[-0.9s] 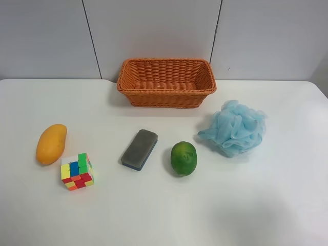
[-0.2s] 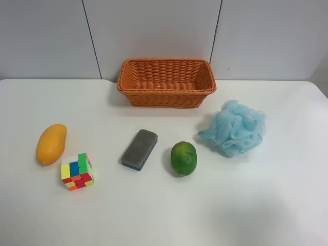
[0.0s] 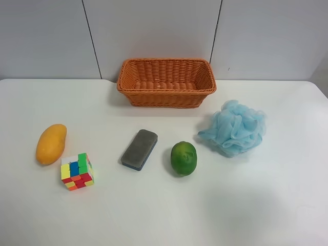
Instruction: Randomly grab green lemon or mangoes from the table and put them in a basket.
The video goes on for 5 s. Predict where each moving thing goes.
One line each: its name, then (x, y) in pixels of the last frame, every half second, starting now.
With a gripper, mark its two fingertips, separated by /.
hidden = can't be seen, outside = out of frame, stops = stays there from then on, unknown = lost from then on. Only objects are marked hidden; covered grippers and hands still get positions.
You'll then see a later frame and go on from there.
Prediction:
green lemon: (183, 158) (183, 158) (183, 158) (183, 158) (183, 158) (183, 158) (183, 158) (186, 159) (178, 120) (168, 70) (170, 67)
black robot gripper: outside (283, 107)/(282, 95) (205, 134)/(203, 124) (182, 152)/(205, 139) (171, 163)/(210, 148) (167, 167)/(206, 154) (166, 170)/(204, 157) (172, 171)/(200, 161) (165, 129)/(191, 121) (153, 77)/(181, 70) (157, 73)/(182, 66)

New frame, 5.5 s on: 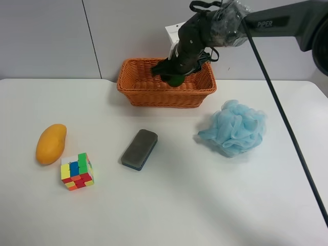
green lemon: (176, 76) (175, 79) (172, 81) (168, 83) (165, 85) stops
black robot gripper: (164, 81)/(187, 75) (162, 84)/(188, 78) (162, 80)/(196, 71) (173, 63)/(210, 52) (180, 52)/(220, 38) outside outside outside outside outside outside

